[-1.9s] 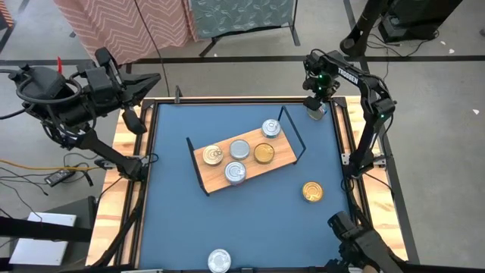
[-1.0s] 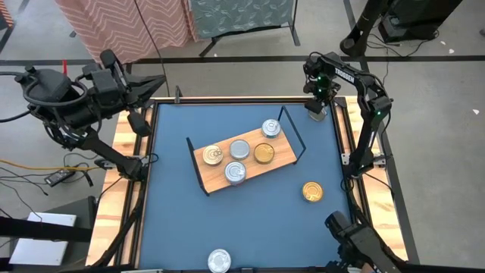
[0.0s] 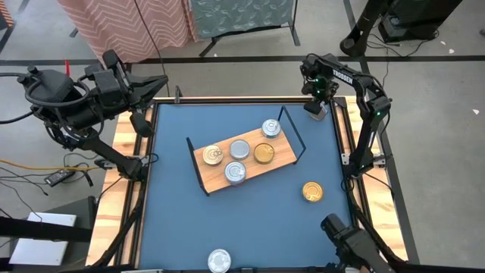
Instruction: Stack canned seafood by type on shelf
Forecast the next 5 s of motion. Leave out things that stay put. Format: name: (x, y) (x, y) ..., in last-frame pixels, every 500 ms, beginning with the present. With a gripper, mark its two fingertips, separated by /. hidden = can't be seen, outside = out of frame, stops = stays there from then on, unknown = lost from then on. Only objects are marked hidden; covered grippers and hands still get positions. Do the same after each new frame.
pale gold pull-tab can: (318, 111) (316, 112) (315, 112) (316, 113) (316, 114) (312, 117) (308, 107) (291, 84) (274, 102) (269, 140) (271, 180)
robot's left gripper: (168, 78)/(168, 78) (168, 78)/(168, 78) (169, 79)/(169, 80) (171, 80)/(171, 81) (171, 80)/(172, 81) (171, 80)/(172, 81) (171, 80)/(172, 81) (170, 78)/(171, 80) (165, 74)/(166, 75) (151, 67)/(151, 68) (162, 74)/(162, 75)
robot's right gripper: (315, 115)/(324, 105) (314, 116)/(322, 105) (313, 111)/(323, 100) (310, 111)/(321, 104) (310, 115)/(320, 108) (311, 118)/(317, 114) (307, 109)/(313, 104) (290, 73)/(297, 69) (269, 112)/(276, 107) (276, 147)/(284, 145) (273, 182)/(277, 183)

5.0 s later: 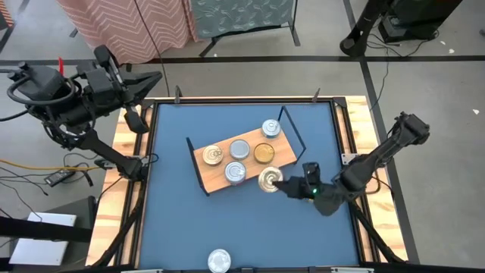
pale gold pull-tab can: (271, 180) (260, 187) (256, 187) (260, 175) (258, 169) stops
robot's left gripper: (162, 74)/(162, 75) (150, 67)/(151, 68) (148, 67)/(148, 68) (146, 71)/(146, 72) (146, 71)/(146, 72) (143, 69)/(143, 70) (143, 73)/(143, 74) (144, 77)/(144, 78) (141, 77)/(141, 78) (142, 81)/(142, 83) (143, 91)/(143, 92)
robot's right gripper: (273, 182)/(277, 183) (261, 190)/(263, 193) (256, 190)/(258, 193) (262, 178)/(264, 180) (258, 169)/(259, 174) (255, 170)/(258, 174) (255, 166)/(257, 171) (254, 164)/(257, 171) (251, 166)/(253, 175) (247, 168)/(249, 178) (247, 168)/(247, 179)

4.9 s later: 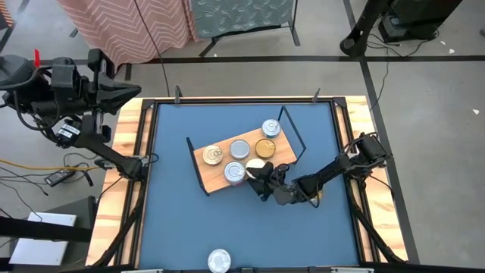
robot's left gripper: (142, 89)/(142, 90) (144, 93)/(144, 94) (143, 96)/(143, 97) (139, 97)/(139, 98) (162, 114)/(161, 116) (162, 95)/(163, 96) (162, 92)/(163, 93) (155, 88)/(155, 89) (151, 89)/(151, 90) stops
robot's right gripper: (246, 168)/(247, 179) (247, 170)/(250, 180) (247, 164)/(250, 173) (245, 168)/(249, 171) (270, 188)/(279, 182) (304, 198)/(305, 197) (307, 206)/(307, 206) (315, 200)/(315, 200) (313, 200)/(313, 200) (319, 206)/(319, 206) (316, 202)/(316, 202)

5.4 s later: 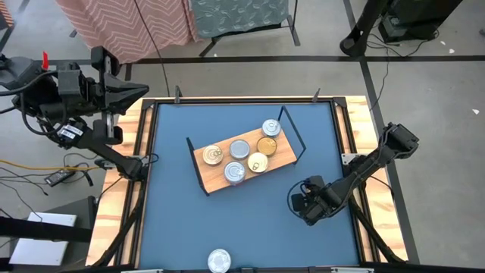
gold can with green label: (310, 190) hidden (294, 175) (291, 179) (290, 179) hidden hidden hidden hidden (307, 189) (307, 189)
robot's left gripper: (149, 88)/(150, 89) (150, 92)/(150, 93) (150, 92)/(150, 94) (150, 93)/(150, 94) (150, 98)/(150, 99) (150, 98)/(150, 99) (144, 95)/(144, 97) (145, 96)/(145, 97) (150, 101)/(150, 102) (167, 119)/(167, 120) (179, 122)/(179, 126)
robot's right gripper: (310, 200)/(310, 200) (300, 200)/(300, 200) (290, 199)/(290, 199) (296, 190)/(296, 189) (298, 186)/(299, 186) (302, 194)/(302, 194) (304, 199)/(304, 199) (299, 196)/(300, 196) (307, 188)/(311, 177) (322, 201)/(325, 185) (318, 198)/(318, 182)

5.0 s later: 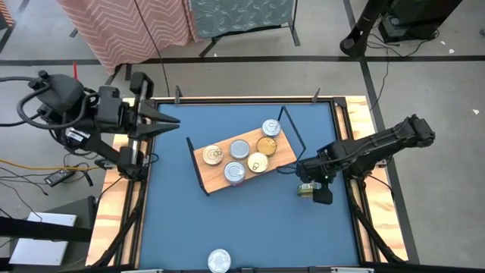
gold can with green label: (307, 189) (307, 190) (298, 185) (289, 181) (280, 149) (277, 128) (277, 130) (277, 133) (276, 135) stops
robot's left gripper: (179, 122)/(179, 126) (192, 128)/(191, 132) (192, 127)/(191, 131) (193, 130)/(193, 134) (213, 121)/(213, 124) (254, 135)/(254, 137) (259, 134)/(260, 139) (263, 130)/(263, 143) (274, 135)/(273, 148) (273, 135)/(272, 143) (272, 136)/(271, 141)
robot's right gripper: (318, 198)/(318, 182) (315, 198)/(315, 183) (310, 197)/(310, 187) (299, 197)/(300, 191) (275, 152)/(277, 145) (278, 133)/(281, 125) (278, 138)/(279, 130) (278, 140)/(279, 132) (275, 143)/(276, 135) stops

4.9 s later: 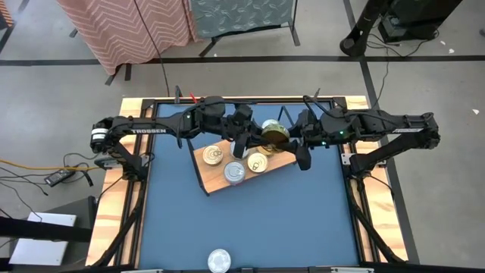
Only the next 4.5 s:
gold can with green label: (275, 137) (271, 136) (269, 136) (266, 136) (264, 138) (263, 142) (265, 140) (267, 141) (269, 141) (271, 141)
robot's left gripper: (272, 136)/(271, 142) (268, 133)/(269, 137) (262, 128)/(265, 128) (262, 138)/(266, 137) (259, 140)/(263, 139) (259, 143)/(263, 142) (261, 142)/(265, 141) (264, 143)/(268, 141) stops
robot's right gripper: (276, 146)/(278, 136) (282, 135)/(285, 123) (317, 89)/(324, 78) (316, 88)/(325, 77) (318, 87)/(327, 75) stops

